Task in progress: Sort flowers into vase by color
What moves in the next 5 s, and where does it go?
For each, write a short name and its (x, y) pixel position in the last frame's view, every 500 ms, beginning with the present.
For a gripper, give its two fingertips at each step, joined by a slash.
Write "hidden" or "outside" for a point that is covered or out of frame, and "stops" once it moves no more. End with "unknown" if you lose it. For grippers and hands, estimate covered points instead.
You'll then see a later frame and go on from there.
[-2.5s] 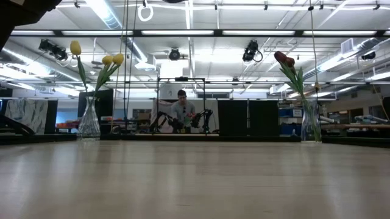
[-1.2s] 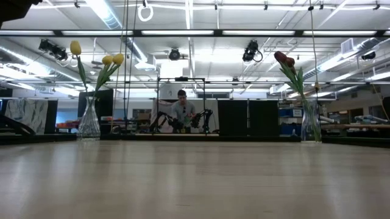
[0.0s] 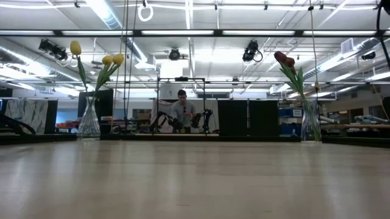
robot's left gripper: outside outside outside (298, 1)/outside (305, 22)/(320, 7) (359, 28)/(360, 27) (385, 20)/(386, 19) outside outside (367, 101)/(368, 101) (368, 135)/(369, 135)

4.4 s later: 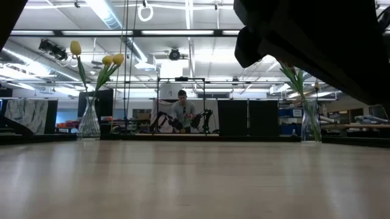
robot's left gripper: (369, 92)/(370, 92) (370, 137)/(370, 137) (377, 128)/(377, 128) outside outside outside outside outside outside outside outside

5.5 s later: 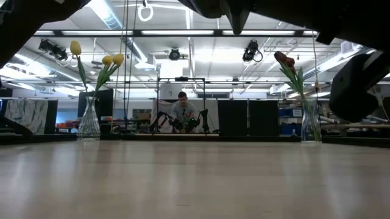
robot's left gripper: outside (377, 37)/(377, 37) outside outside outside outside outside outside (109, 14)/(109, 14) (120, 53)/(120, 53) (121, 69)/(121, 69)
robot's right gripper: outside outside outside outside outside outside outside outside outside (261, 21)/(260, 21) (271, 32)/(271, 33)

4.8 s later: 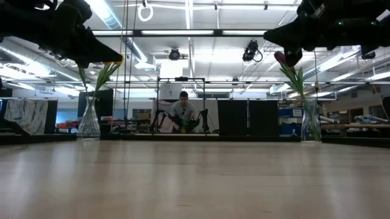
robot's left gripper: (122, 59)/(122, 59) (115, 66)/(115, 66) (105, 75)/(105, 75) (100, 89)/(100, 89) (97, 105)/(97, 105) (70, 74)/(68, 73) (52, 65)/(50, 65) (58, 44)/(57, 44) (63, 33)/(62, 33) stops
robot's right gripper: (263, 35)/(263, 35) (286, 32)/(285, 33) (295, 32)/(295, 33) (304, 59)/(304, 59) (302, 71)/(302, 72) stops

